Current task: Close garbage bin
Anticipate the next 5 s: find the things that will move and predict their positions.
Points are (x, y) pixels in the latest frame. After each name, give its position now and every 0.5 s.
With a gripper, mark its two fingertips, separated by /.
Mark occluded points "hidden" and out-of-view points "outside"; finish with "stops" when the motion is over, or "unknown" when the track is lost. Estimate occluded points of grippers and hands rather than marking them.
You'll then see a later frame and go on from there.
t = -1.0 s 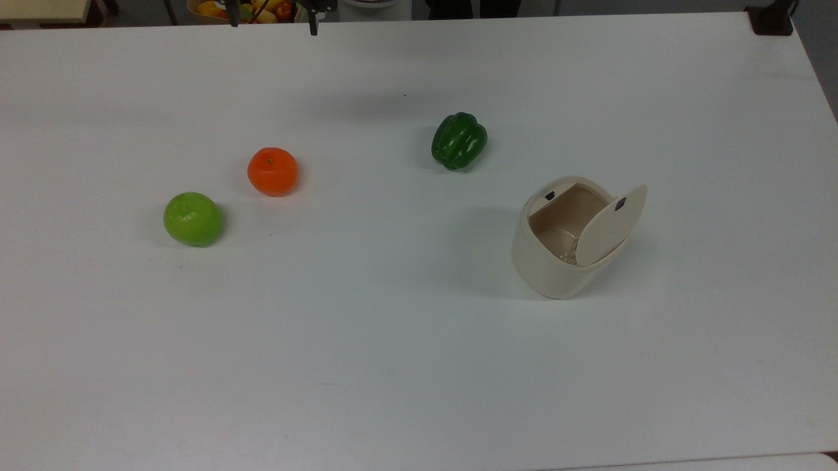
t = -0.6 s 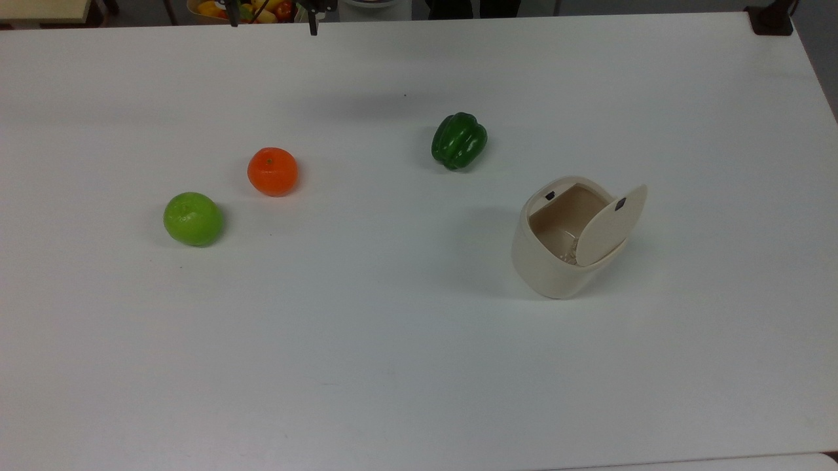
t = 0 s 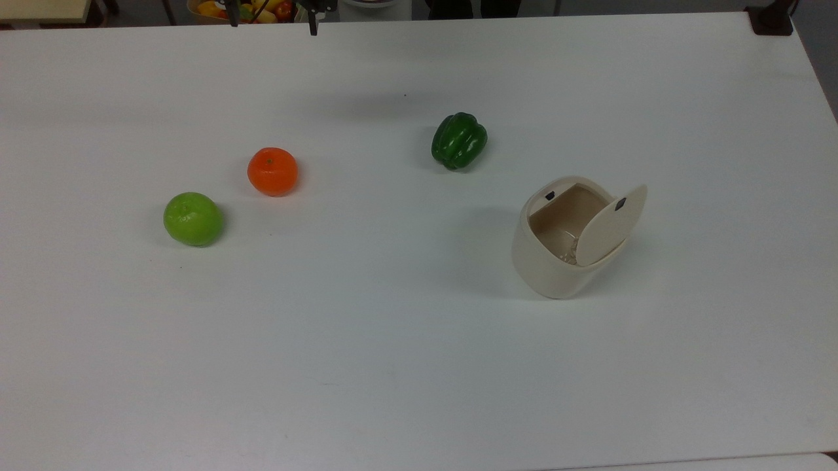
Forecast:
gripper: (242, 23)/(313, 32) (242, 23)/(313, 32) (242, 23)/(313, 32) (242, 23)/(313, 32) (253, 29)/(303, 35) (281, 38)/(281, 38) (301, 72)/(301, 72) (404, 110)/(405, 110) (516, 159)/(517, 159) (614, 176)/(614, 176) (645, 203)/(646, 203)

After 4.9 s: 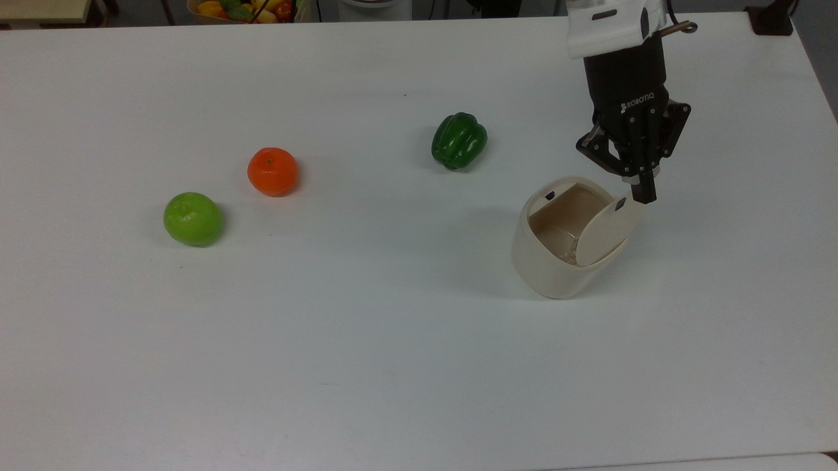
cream garbage bin lid: (611, 226) (610, 226) (599, 220) (588, 217) (580, 220) stops
gripper: (645, 202)/(645, 202) (642, 205)/(643, 205) (604, 202)/(604, 201) (580, 194)/(581, 194) (571, 202)/(571, 201) (565, 208)/(565, 208) (565, 209)/(565, 209) (554, 193)/(554, 193) (455, 127)/(455, 127) (325, 66)/(325, 66) (301, 55)/(311, 56)

